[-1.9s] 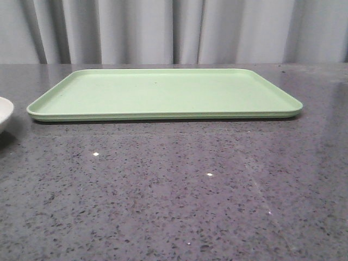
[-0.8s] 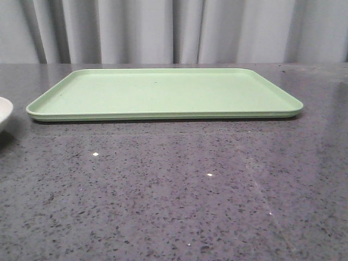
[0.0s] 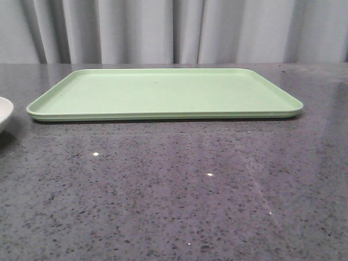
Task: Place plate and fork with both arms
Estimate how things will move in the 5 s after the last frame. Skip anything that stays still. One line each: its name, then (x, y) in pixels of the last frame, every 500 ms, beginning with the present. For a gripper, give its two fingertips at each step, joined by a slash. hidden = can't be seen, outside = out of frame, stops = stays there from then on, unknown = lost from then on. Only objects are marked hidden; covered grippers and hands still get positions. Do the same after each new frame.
pale pink plate: (5, 114) (5, 114) (5, 114) (5, 114) (5, 114) (5, 114) (5, 112) (6, 115) (8, 86) (47, 46) (137, 60)
yellow plastic fork: hidden hidden hidden hidden hidden hidden hidden hidden hidden (50, 46) (154, 62)
light blue spoon: hidden hidden hidden hidden hidden hidden hidden hidden hidden (41, 30) (138, 57)
robot's left gripper: outside outside outside outside outside outside outside outside outside outside (80, 43)/(81, 42)

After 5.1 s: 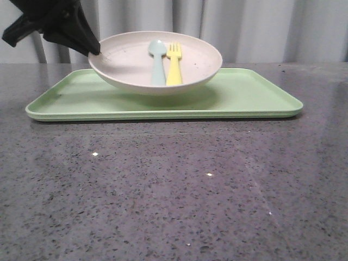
pale pink plate: (156, 63) (158, 71) (160, 80) (163, 88) stops
yellow plastic fork: (175, 65) (176, 72) (177, 79) (179, 86) (179, 86) (179, 86) (179, 86) (179, 86) (179, 86) (183, 84) (189, 82)
light blue spoon: (158, 62) (159, 70) (160, 78) (162, 85) stops
robot's left gripper: (90, 51)/(92, 50) (96, 69)/(99, 68) (83, 61)/(97, 53) (40, 6)/outside outside outside outside stops
robot's right gripper: outside outside outside outside outside outside (184, 19)/(210, 22) (180, 56)/(203, 57) (170, 79)/(190, 80) (170, 87)/(189, 87) (178, 84)/(187, 84)

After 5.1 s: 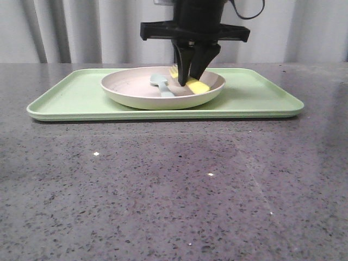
yellow plastic fork: (190, 81) (231, 52) (259, 63) (260, 85) (257, 93) stops
robot's right gripper: (181, 77)/(190, 77) (219, 34)/(228, 35) (258, 71)/(267, 70) (250, 85)/(259, 85) (243, 88)/(263, 88) (251, 53)/(274, 55) (287, 3)/(315, 8) outside outside outside outside

